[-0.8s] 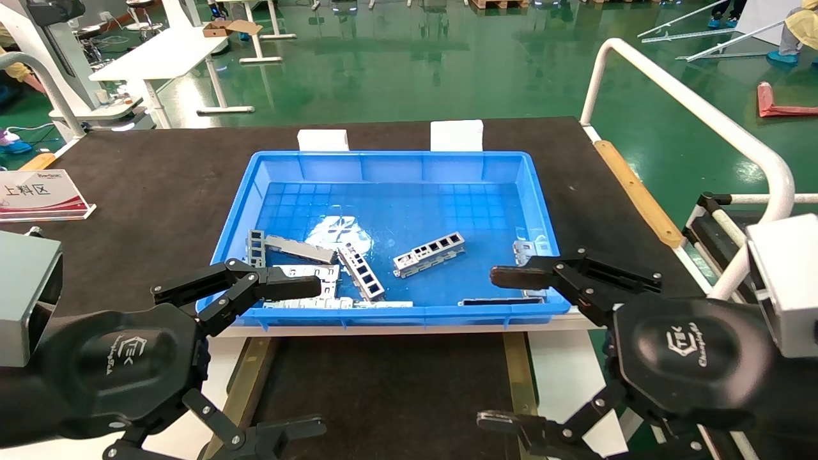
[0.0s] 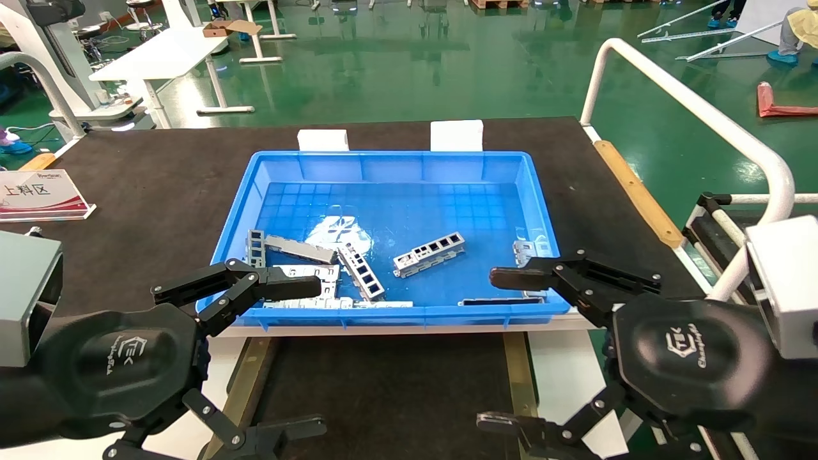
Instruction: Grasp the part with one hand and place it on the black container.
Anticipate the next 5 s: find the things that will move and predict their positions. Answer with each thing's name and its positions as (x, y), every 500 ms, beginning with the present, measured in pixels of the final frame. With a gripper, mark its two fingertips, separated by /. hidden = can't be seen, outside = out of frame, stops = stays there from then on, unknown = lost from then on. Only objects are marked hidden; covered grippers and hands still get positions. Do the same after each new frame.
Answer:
gray slotted metal part: (428, 254) (428, 254) (428, 254) (428, 254) (428, 254) (428, 254) (428, 254) (429, 254) (431, 254) (432, 254) (442, 241)
robot's left gripper: (312, 407)/(310, 297) (312, 406)/(310, 296) (328, 388)/(320, 291) (372, 336)/(355, 266) (415, 298)/(392, 246) (433, 267)/(408, 227) (431, 265)/(404, 230) (432, 269)/(404, 237) (429, 271)/(406, 246) (426, 267)/(414, 255) (437, 243)/(431, 236)
robot's right gripper: (532, 409)/(533, 297) (532, 409)/(533, 297) (532, 409)/(533, 297) (532, 409)/(533, 297) (532, 409)/(533, 297) (532, 409)/(533, 297) (532, 409)/(533, 297) (531, 408)/(532, 298) (522, 394)/(524, 306) (512, 367)/(513, 325) (509, 351)/(510, 340)

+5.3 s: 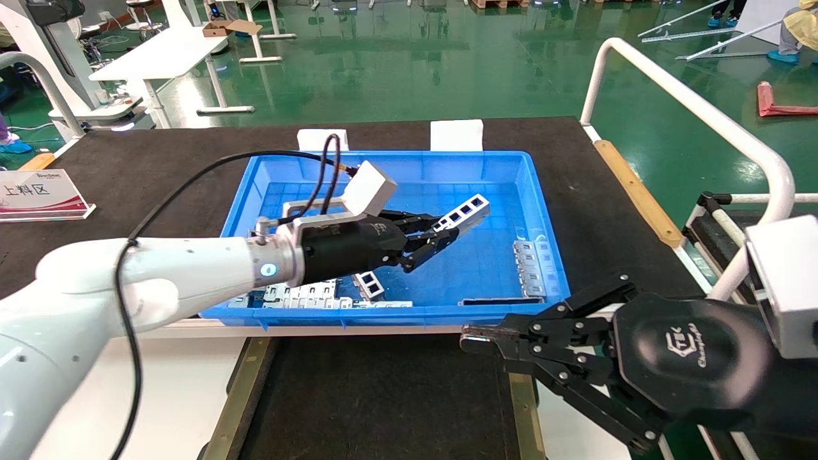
gray slotted metal part: (455, 222) (473, 268) (456, 367) (428, 397) (409, 380) (398, 369) (391, 365) (391, 370) (392, 373) stops
robot's left gripper: (445, 236)/(439, 229) (454, 288)/(450, 278) (439, 387)/(434, 375) (415, 419)/(408, 411) (407, 387)/(399, 383) (394, 371)/(386, 370) (391, 368)/(383, 368) (390, 373)/(383, 373) (390, 373)/(382, 374) (398, 370)/(381, 370) (395, 389)/(366, 379)
robot's right gripper: (509, 348)/(510, 342) (509, 348)/(510, 342) (509, 348)/(510, 342) (509, 348)/(510, 342) (509, 348)/(510, 342) (509, 348)/(510, 342) (509, 348)/(510, 342) (509, 348)/(510, 342) (509, 349)/(510, 341) (511, 363)/(512, 329) (520, 390)/(522, 308)

